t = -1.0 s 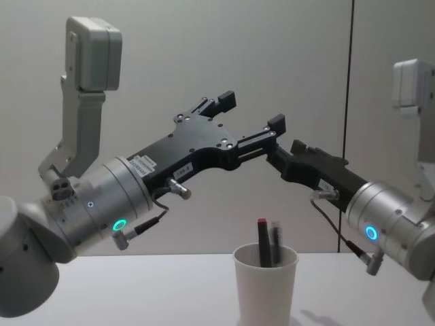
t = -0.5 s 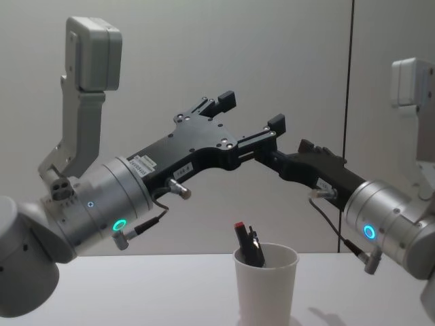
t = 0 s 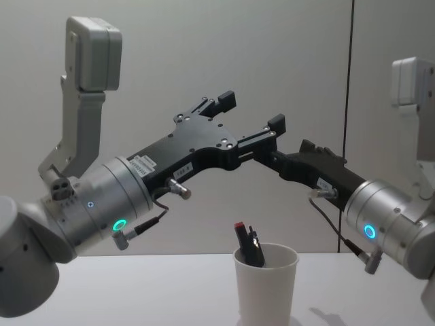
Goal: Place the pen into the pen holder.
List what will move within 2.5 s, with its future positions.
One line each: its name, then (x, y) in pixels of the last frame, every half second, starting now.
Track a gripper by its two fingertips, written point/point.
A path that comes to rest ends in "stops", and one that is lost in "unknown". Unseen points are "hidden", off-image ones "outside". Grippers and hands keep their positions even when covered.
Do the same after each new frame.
left gripper: (230, 99)/(280, 123) (222, 106)/(273, 128) (213, 113)/(266, 132) (194, 128)/(249, 146) (173, 138)/(232, 157) (156, 144)/(219, 164)
right gripper: (248, 145)/(305, 146) (269, 151)/(323, 152) (290, 158)/(341, 158) (319, 167)/(373, 165) (345, 174)/(403, 169) (365, 179)/(426, 171)

